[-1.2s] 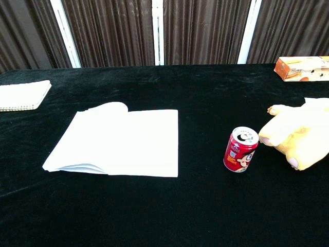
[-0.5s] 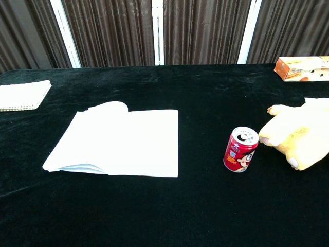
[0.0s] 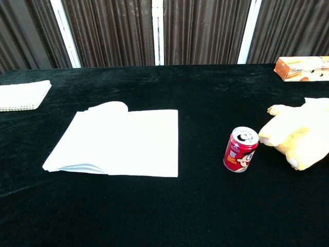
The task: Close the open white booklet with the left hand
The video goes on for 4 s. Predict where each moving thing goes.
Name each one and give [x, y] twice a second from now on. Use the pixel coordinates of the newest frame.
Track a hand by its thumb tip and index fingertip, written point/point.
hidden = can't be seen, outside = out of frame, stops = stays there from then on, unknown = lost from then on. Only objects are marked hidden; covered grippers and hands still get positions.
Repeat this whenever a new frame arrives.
white booklet: [116, 141] [116, 141] [116, 141] [117, 140] [119, 136] [125, 130] [138, 131] [147, 142] [147, 142]
left robot hand: outside [24, 161]/[51, 97] [52, 171]/[81, 113] [65, 173]/[93, 119] [68, 159]/[93, 112] [74, 137]/[100, 90] [91, 121]/[117, 65] [74, 119]/[93, 61] [10, 133]/[23, 60]

